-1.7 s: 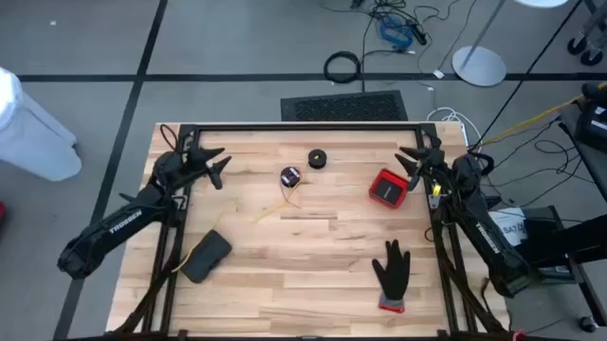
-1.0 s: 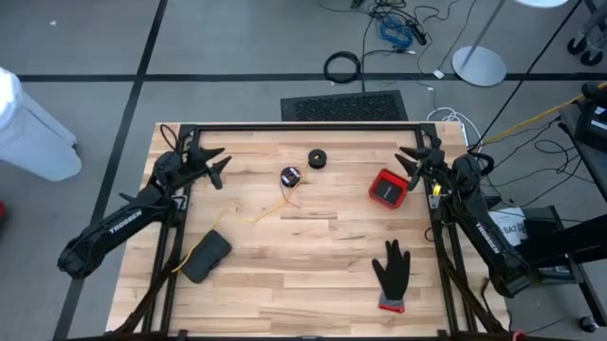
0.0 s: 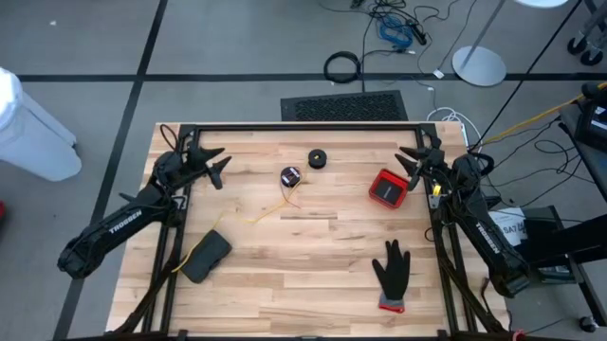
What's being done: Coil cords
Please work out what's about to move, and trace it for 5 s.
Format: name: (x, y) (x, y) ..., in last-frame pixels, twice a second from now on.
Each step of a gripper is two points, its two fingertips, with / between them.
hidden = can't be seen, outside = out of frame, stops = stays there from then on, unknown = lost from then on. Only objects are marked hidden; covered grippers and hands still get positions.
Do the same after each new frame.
robot's right gripper: (395, 154)/(398, 148) (395, 154)/(398, 148) (395, 154)/(398, 148) (395, 154)/(398, 148) (395, 154)/(398, 148) (395, 154)/(398, 148) (398, 148)/(403, 141) (399, 147)/(404, 141) (400, 145)/(404, 141) (442, 147)/(442, 138) (450, 144)/(450, 132)

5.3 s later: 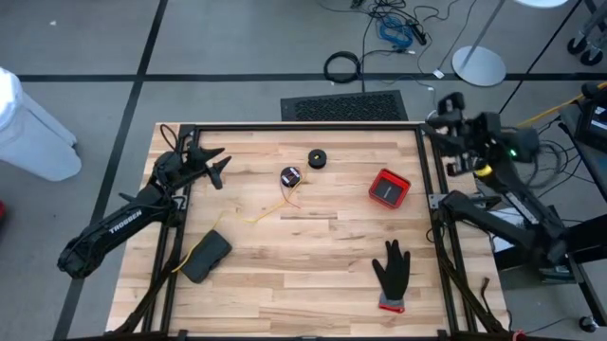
robot's right gripper: (422, 129)/(421, 118) (377, 110)/(377, 102) (345, 112)/(346, 107) (343, 147)/(346, 143) (312, 170)/(312, 165) (305, 155)/(303, 146) (298, 142)/(296, 132) (318, 156)/(317, 147) (354, 172)/(354, 164) (364, 197)/(364, 191) (324, 199)/(323, 192)

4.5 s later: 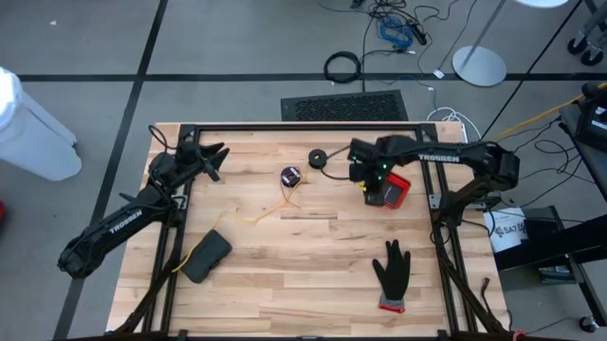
black spool for yellow wire: (318, 158) (318, 158) (318, 158) (318, 158) (318, 158) (318, 158) (316, 157) (315, 156) (311, 151) (311, 142) (319, 144)
robot's left gripper: (225, 145)/(230, 150) (228, 146)/(231, 154) (249, 174)/(250, 184) (264, 168)/(268, 179) (288, 159)/(291, 170) (310, 156)/(311, 167) (317, 152)/(318, 161) (315, 153)/(315, 153) (309, 144)/(309, 144) (311, 131)/(311, 131) (318, 137)/(318, 137)
robot's right gripper: (364, 197)/(364, 191) (324, 199)/(323, 192) (316, 188)/(314, 180) (312, 187)/(310, 179) (312, 190)/(311, 182) (313, 193)/(312, 185) (314, 197)/(312, 189) (314, 201)/(312, 193) (325, 196)/(325, 188) (315, 193)/(316, 185) (303, 182)/(303, 174)

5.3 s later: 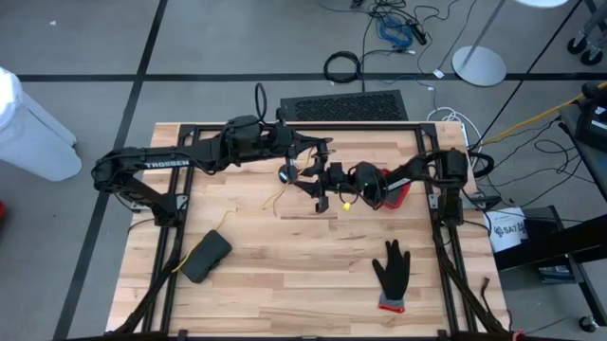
black spool for yellow wire: (322, 149) (316, 155) (298, 162) (299, 156) (310, 148) (315, 147) (317, 150) (319, 152) (317, 156) (312, 159) (306, 160)
yellow wire: (251, 209) (251, 211) (249, 208) (249, 205) (253, 201) (257, 200) (260, 201) (263, 202) (262, 199) (260, 193) (259, 192)
robot's left gripper: (319, 140)/(319, 140) (315, 148)/(315, 148) (290, 150)/(290, 150) (303, 145)/(303, 145) (312, 138)/(312, 138) (316, 135)/(316, 135) (312, 134)/(312, 134) (312, 137)/(312, 137) (314, 141)/(314, 141) (314, 143)/(314, 143) (297, 146)/(297, 146)
robot's right gripper: (293, 179)/(293, 171) (291, 175)/(291, 175) (301, 169)/(301, 169) (293, 166)/(293, 166) (298, 156)/(298, 156) (295, 164)/(297, 160) (292, 170)/(294, 165) (291, 180)/(292, 174) (278, 183)/(279, 175) (278, 178)/(278, 178) (284, 169)/(284, 169)

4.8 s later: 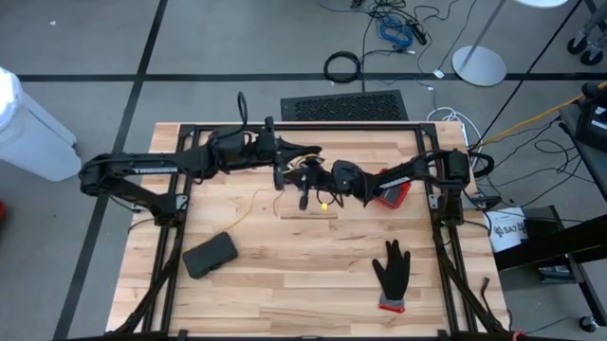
black spool for yellow wire: (309, 161) (302, 159) (295, 157) (288, 154) (303, 142) (310, 136) (309, 134) (312, 137) (312, 139) (308, 142) (293, 149)
yellow wire: (258, 190) (261, 193) (264, 196) (267, 199) (274, 196) (281, 189) (284, 184) (292, 186) (293, 185) (294, 183) (293, 179)
robot's left gripper: (307, 148)/(307, 148) (288, 153)/(288, 153) (279, 148)/(279, 148) (291, 144)/(291, 144) (303, 131)/(303, 131) (308, 127)/(308, 127) (304, 122)/(304, 122) (305, 126)/(305, 126) (305, 127)/(305, 127) (305, 129)/(305, 129) (290, 143)/(290, 143)
robot's right gripper: (280, 172)/(281, 172) (290, 162)/(290, 162) (298, 158)/(298, 158) (297, 158)/(297, 158) (298, 149)/(298, 149) (297, 147)/(297, 147) (293, 153)/(294, 150) (295, 155)/(296, 153) (297, 156)/(298, 153) (298, 158)/(298, 157) (305, 156)/(305, 156)

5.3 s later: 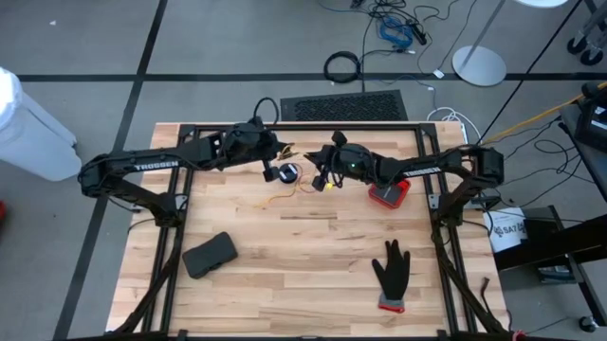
black spool for yellow wire: (286, 152) (290, 147) (306, 137) (310, 137) (303, 140) (297, 146) (296, 146) (296, 142) (296, 138) (302, 133) (307, 128)
yellow wire: (292, 177) (294, 174) (299, 165) (300, 162) (296, 158) (291, 156) (292, 152) (295, 146) (298, 140) (302, 134) (305, 129)
robot's left gripper: (285, 145)/(285, 145) (292, 141)/(292, 141) (305, 129)/(305, 129) (309, 126)/(309, 126) (295, 129)/(295, 129) (293, 134)/(293, 134) (292, 147)/(292, 147) (289, 141)/(289, 141) (296, 128)/(296, 128) (299, 123)/(299, 123) (303, 119)/(303, 119)
robot's right gripper: (305, 155)/(305, 155) (301, 156)/(301, 156) (300, 151)/(300, 151) (302, 147)/(302, 147) (302, 151)/(302, 150) (301, 156)/(302, 154) (307, 150)/(307, 150) (307, 149)/(307, 149) (300, 147)/(300, 147) (295, 143)/(295, 143) (298, 140)/(298, 140)

